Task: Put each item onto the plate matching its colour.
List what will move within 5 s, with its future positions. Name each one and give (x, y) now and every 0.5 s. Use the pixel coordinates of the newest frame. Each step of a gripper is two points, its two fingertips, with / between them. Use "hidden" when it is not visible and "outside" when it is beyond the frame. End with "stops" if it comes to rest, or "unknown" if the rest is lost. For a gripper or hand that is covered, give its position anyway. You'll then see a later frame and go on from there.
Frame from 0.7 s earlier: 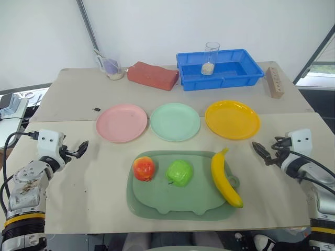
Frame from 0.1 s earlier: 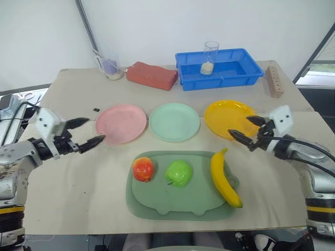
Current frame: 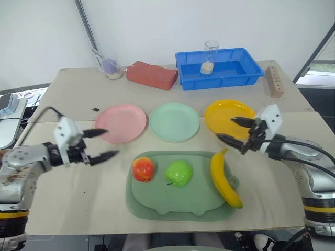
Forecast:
red-yellow pomegranate: (143, 169) (147, 167) (149, 165) (136, 147) (123, 129) (117, 123) stops
green apple: (180, 173) (180, 173) (180, 173) (180, 173) (180, 173) (180, 173) (181, 172) (184, 171) (182, 165) (175, 139) (174, 115)
left gripper: (119, 152)/(109, 130) (138, 166)/(132, 143) (153, 176)/(149, 155) (143, 152)/(133, 136) (132, 127)/(118, 118) (137, 131)/(128, 115) (166, 172)/(171, 147) (183, 182)/(188, 158) (182, 173)/(186, 152) (178, 145)/(175, 128) (181, 124)/(172, 109)
right gripper: (216, 134)/(231, 119) (201, 158)/(208, 135) (188, 176)/(190, 147) (178, 155)/(185, 130) (168, 134)/(180, 113) (183, 144)/(194, 123) (203, 170)/(211, 146) (209, 175)/(218, 151) (209, 172)/(218, 149) (201, 148)/(214, 128) (194, 127)/(212, 112)

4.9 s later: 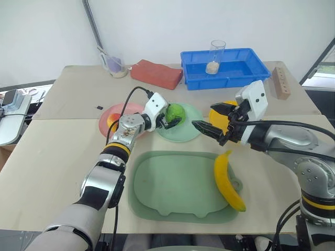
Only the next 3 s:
green apple: (175, 115) (172, 117) (170, 118) stops
yellow banana: (226, 182) (224, 181) (223, 179) (220, 176) (227, 149) (235, 116) (234, 117)
left gripper: (182, 118)/(171, 105) (176, 148)/(176, 125) (171, 173)/(182, 142) (173, 179)/(185, 147) (183, 155)/(185, 128) (194, 126)/(184, 104) (189, 128)/(178, 106)
right gripper: (192, 122)/(210, 106) (202, 150)/(221, 137) (211, 174)/(229, 164) (215, 180)/(225, 175) (221, 152)/(233, 147) (229, 116)/(242, 112) (222, 117)/(239, 115)

